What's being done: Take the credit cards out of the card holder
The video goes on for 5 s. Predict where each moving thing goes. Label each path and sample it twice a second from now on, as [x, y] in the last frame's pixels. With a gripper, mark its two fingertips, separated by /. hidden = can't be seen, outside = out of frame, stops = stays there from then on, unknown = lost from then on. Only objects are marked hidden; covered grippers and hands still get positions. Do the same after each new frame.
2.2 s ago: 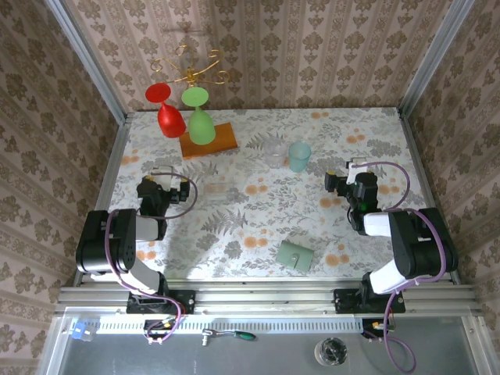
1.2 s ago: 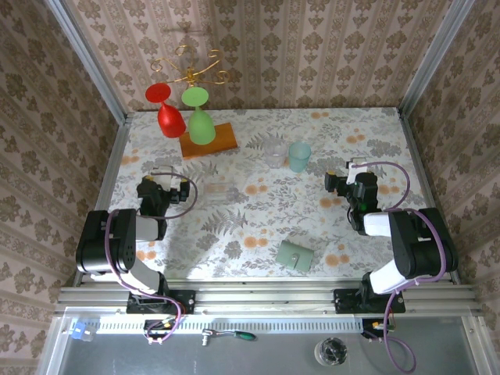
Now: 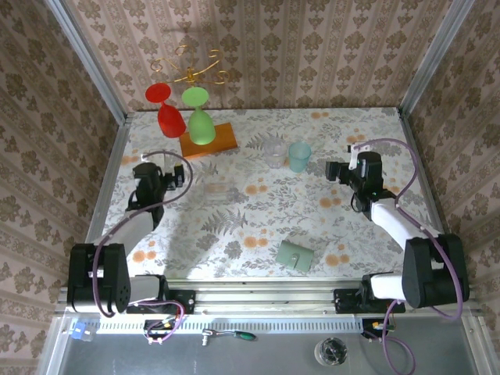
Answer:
clear plastic tray: [219, 189] [219, 189] [219, 189] [220, 188] [230, 185] [239, 183] [243, 183] stops
robot's left gripper: [147, 167]/[176, 166] [163, 182]/[188, 174] [189, 193]/[207, 183] [205, 193]/[220, 186] [216, 188]/[231, 181] [225, 181]/[240, 175] [229, 183]/[244, 177] [228, 181]/[243, 175] [231, 185]/[247, 182] [242, 193]/[258, 191] [248, 195]/[265, 193]
robot's right gripper: [332, 162]/[360, 162] [312, 178]/[338, 179] [288, 195]/[312, 197] [285, 197]/[308, 199] [285, 197]/[308, 199] [284, 197]/[307, 199] [283, 198]/[306, 200] [279, 206]/[302, 207] [276, 242]/[299, 243] [268, 268]/[290, 266] [273, 277]/[298, 275]

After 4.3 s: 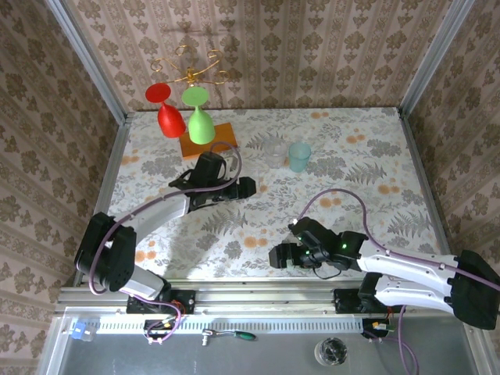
green card holder: [295, 256] [294, 255] [294, 254] [288, 252] [279, 248] [278, 248] [277, 248] [270, 244] [264, 240] [260, 234] [255, 230]
robot's left gripper: [238, 191]/[255, 188] [246, 194]/[262, 192] [249, 195]/[265, 193] [246, 196]/[262, 194] [234, 200]/[252, 198] [219, 206]/[236, 202] [214, 210]/[230, 205] [210, 209]/[226, 203] [207, 216]/[224, 209] [208, 224]/[224, 215] [221, 219]/[234, 212]
robot's right gripper: [272, 260]/[294, 260] [268, 277]/[291, 274] [278, 266]/[303, 267] [273, 248]/[298, 250] [257, 239]/[281, 240] [265, 240]/[293, 244] [265, 242]/[291, 250] [260, 240]/[284, 245] [252, 231]/[274, 233] [245, 226]/[268, 225] [246, 221]/[269, 218]

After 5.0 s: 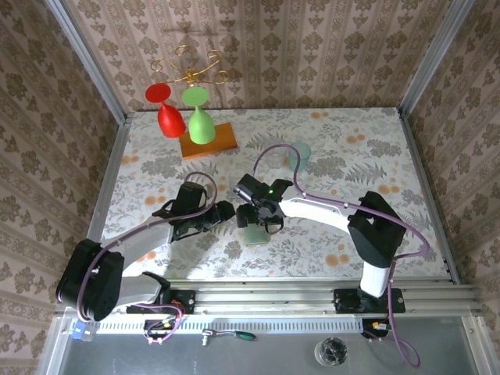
robot's left gripper: [220, 219]/[234, 212] [225, 218]/[235, 212] [222, 221]/[232, 215] [222, 221]/[231, 215] [225, 222]/[234, 217] [234, 221]/[240, 216] [243, 225]/[243, 224] [249, 225]/[249, 225] [252, 226]/[253, 226] stops
robot's right gripper: [245, 221]/[269, 218] [253, 226]/[265, 223] [252, 225]/[261, 223] [254, 228]/[262, 227] [255, 228]/[261, 227] [258, 227]/[259, 227] [258, 227]/[258, 227] [258, 227]/[258, 227] [259, 227]/[260, 227] [261, 226]/[262, 226] [271, 223]/[271, 223]

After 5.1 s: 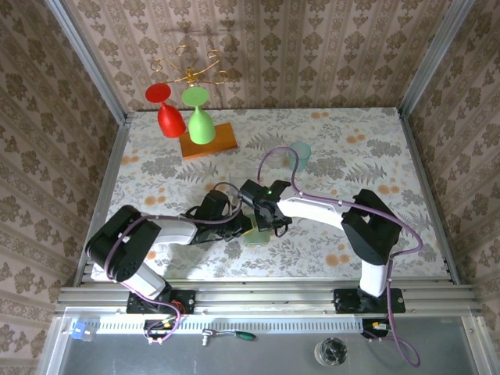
green card holder: [255, 230] [253, 230] [253, 230] [253, 230] [253, 230] [253, 230] [257, 229] [261, 225] [255, 226] [246, 229] [244, 230]
robot's left gripper: [252, 228]/[252, 228] [251, 227]/[251, 227] [246, 228]/[250, 225] [244, 225]/[248, 223] [246, 222]/[249, 220] [246, 223]/[249, 220] [246, 222]/[250, 220] [243, 218]/[247, 216] [240, 214]/[244, 212] [240, 212]/[244, 211] [239, 210]/[242, 208]
robot's right gripper: [273, 223]/[274, 223] [273, 224]/[278, 224] [266, 225]/[273, 224] [265, 226]/[271, 225] [269, 226]/[275, 226] [268, 227]/[272, 227] [271, 228]/[273, 228] [276, 221]/[277, 221] [277, 218]/[278, 218] [262, 222]/[264, 222] [262, 220]/[263, 220]

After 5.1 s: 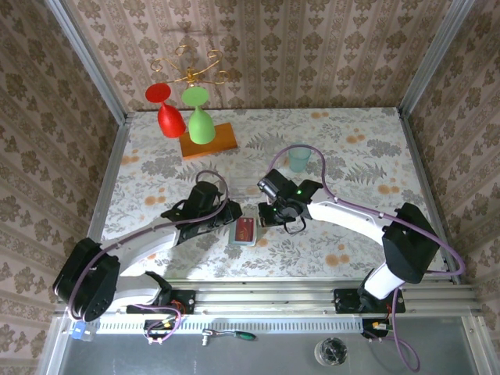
green card holder: [244, 230] [252, 229] [255, 229] [257, 230] stops
robot's left gripper: [238, 212]/[241, 210] [235, 222]/[236, 221] [234, 225]/[235, 224] [234, 227]/[234, 227] [234, 230]/[234, 230] [234, 230]/[235, 230] [234, 230]/[235, 230] [233, 231]/[233, 231] [230, 223]/[234, 222] [240, 224]/[241, 223] [245, 227]/[245, 227]
robot's right gripper: [264, 220]/[265, 220] [276, 220]/[278, 220] [282, 223]/[283, 223] [285, 227]/[287, 227] [288, 228]/[289, 228] [289, 229]/[295, 229] [293, 229]/[306, 227] [293, 229]/[309, 228] [290, 218]/[306, 217] [263, 217]/[277, 218] [255, 224]/[261, 225]

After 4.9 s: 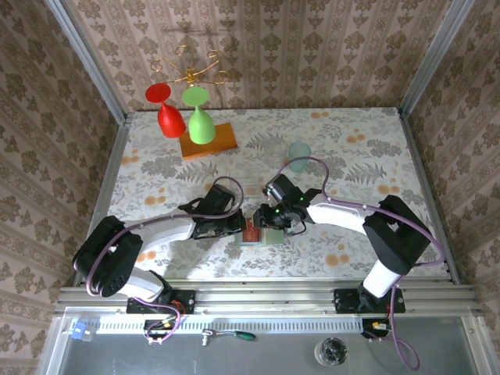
red credit card: [251, 230] [251, 230] [251, 230] [252, 230] [254, 230] [255, 230] [255, 230] [255, 229] [255, 229] [260, 226] [262, 216]
robot's left gripper: [245, 226]/[245, 226] [242, 230]/[243, 229] [242, 230]/[243, 229] [242, 230]/[243, 229] [243, 227]/[243, 227] [245, 227]/[246, 227] [245, 229]/[246, 229] [245, 229]/[246, 229] [245, 230]/[245, 229] [245, 230]/[245, 229] [240, 217]/[241, 217]
robot's right gripper: [255, 224]/[262, 225] [253, 226]/[259, 227] [253, 228]/[257, 228] [254, 228]/[260, 229] [256, 226]/[263, 227] [258, 226]/[265, 227] [260, 230]/[266, 231] [258, 227]/[262, 228] [260, 226]/[261, 227] [266, 223]/[266, 223] [269, 214]/[270, 215]

